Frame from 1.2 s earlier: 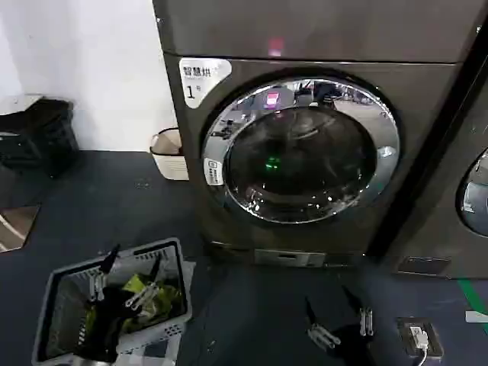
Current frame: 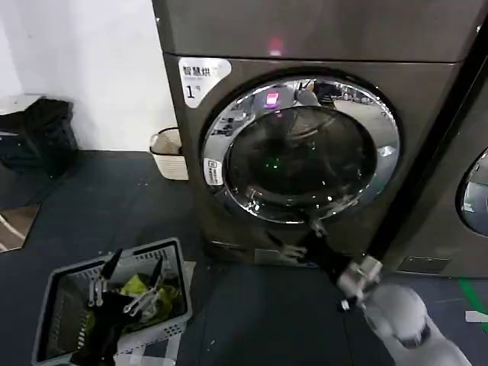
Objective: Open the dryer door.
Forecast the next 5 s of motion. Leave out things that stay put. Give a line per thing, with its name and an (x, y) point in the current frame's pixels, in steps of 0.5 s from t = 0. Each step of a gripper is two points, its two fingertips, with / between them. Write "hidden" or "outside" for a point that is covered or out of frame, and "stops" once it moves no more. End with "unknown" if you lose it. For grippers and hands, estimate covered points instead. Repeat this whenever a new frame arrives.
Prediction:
round chrome-rimmed dryer door: (300, 150) (300, 150) (300, 150) (300, 153) (300, 170) (313, 192) (320, 202) (330, 213) (364, 235) (402, 248) (444, 247)
robot's left gripper: (121, 257)/(159, 264) (119, 259)/(157, 267) (115, 261)/(155, 268) (111, 258)/(149, 265) (83, 236)/(118, 241) (103, 202)/(130, 211) (169, 207)/(189, 221) (235, 221)/(251, 244) (285, 242)/(300, 274) (339, 257)/(354, 294) (396, 267)/(413, 308)
robot's right gripper: (258, 233)/(279, 212) (229, 211)/(248, 191) (207, 199)/(225, 179) (196, 206)/(212, 185) (204, 256)/(212, 226) (238, 317)/(237, 274) (291, 325)/(287, 280) (373, 265)/(386, 236) outside outside outside

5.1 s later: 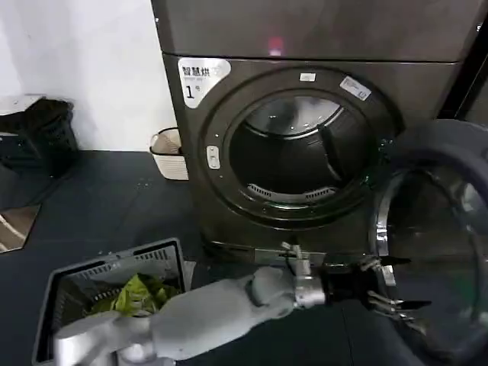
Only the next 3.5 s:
round chrome-rimmed dryer door: (453, 247) (463, 238) (471, 230) stops
robot's left gripper: (407, 271)/(426, 313) (457, 261)/(483, 303) (419, 226)/(444, 259) (415, 219)/(440, 251) (438, 214)/(470, 255) (295, 219)/(314, 252) (201, 245)/(214, 274) (124, 267)/(126, 298)

